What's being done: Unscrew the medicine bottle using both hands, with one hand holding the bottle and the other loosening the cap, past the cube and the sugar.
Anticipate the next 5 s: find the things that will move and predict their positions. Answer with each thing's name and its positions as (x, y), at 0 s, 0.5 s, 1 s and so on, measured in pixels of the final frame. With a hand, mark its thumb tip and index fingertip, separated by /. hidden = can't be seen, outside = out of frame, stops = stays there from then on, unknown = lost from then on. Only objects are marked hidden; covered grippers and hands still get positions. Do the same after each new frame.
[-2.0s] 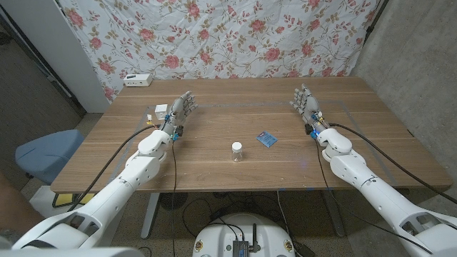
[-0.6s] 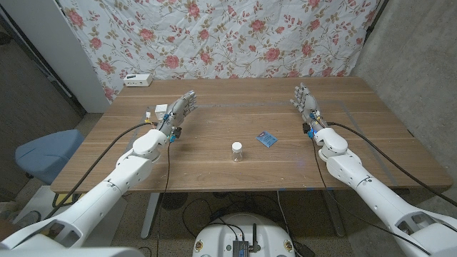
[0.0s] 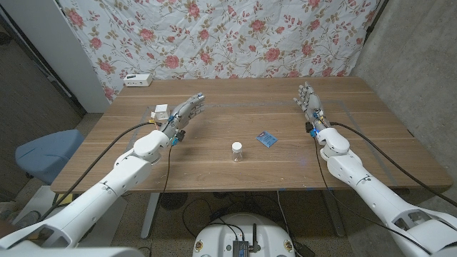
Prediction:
left hand: (202, 106)/(201, 94) (210, 108)/(208, 97) (220, 109)/(216, 100) (224, 114)/(220, 101) (227, 120)/(222, 103) (232, 128)/(226, 105) (237, 136)/(230, 111) (238, 144)/(231, 115) (238, 148)/(231, 118) (236, 151)/(230, 121) (235, 154)/(230, 124)
right hand: (301, 97)/(306, 82) (301, 99)/(307, 84) (302, 101)/(308, 86) (303, 101)/(308, 86) (302, 101)/(308, 85) (303, 101)/(308, 85) (305, 102)/(310, 87) (307, 104)/(312, 89) (307, 106)/(312, 91) stops

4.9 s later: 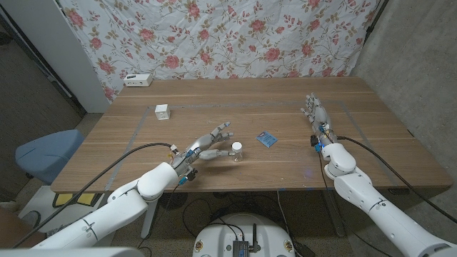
left hand: (235, 153)/(229, 123) (236, 157)/(231, 126) (236, 160)/(232, 129) (237, 161)/(234, 131) (238, 161)/(236, 132) (239, 161)/(237, 134) (239, 160)/(238, 134) (239, 159)/(239, 135) (239, 159)/(239, 136) (239, 158)/(237, 135) (239, 155)/(237, 132)
right hand: (307, 108)/(312, 93) (308, 109)/(313, 94) (309, 111)/(315, 96) stops

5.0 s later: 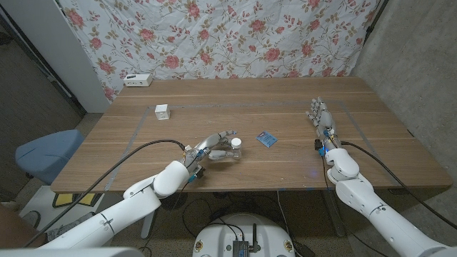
clear medicine bottle with white cap: (236, 148) (237, 142) (241, 136) (244, 129) (249, 124) (253, 122) (257, 120) (259, 119) (262, 117) (264, 117) (266, 117)
left hand: (239, 155)/(237, 132) (239, 149)/(236, 126) (243, 141)/(239, 120) (246, 135)/(243, 114) (251, 130)/(247, 109) (255, 128)/(252, 107) (259, 125)/(256, 106) (262, 124)/(259, 105) (264, 123)/(262, 104) (267, 123)/(265, 104) (268, 123)/(266, 104)
right hand: (312, 111)/(318, 97) (310, 109)/(316, 96) (309, 106)/(314, 91) (307, 103)/(312, 88) (305, 102)/(309, 87) (303, 100)/(304, 86) (300, 98)/(297, 86) (297, 94)/(292, 87) (293, 93)/(288, 88) (286, 93)/(285, 89) (279, 95)/(284, 89)

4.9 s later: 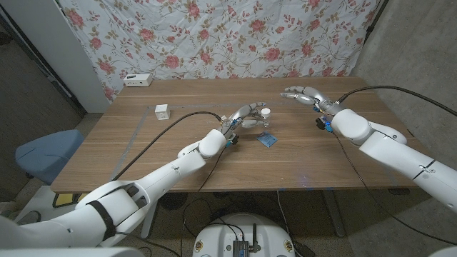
right hand: (280, 94)/(284, 89) (278, 98)/(283, 90) (275, 102)/(281, 92) (273, 106)/(278, 95) (271, 110)/(276, 97) (268, 112)/(273, 99) (266, 114)/(270, 101) (264, 115)/(268, 103) stops

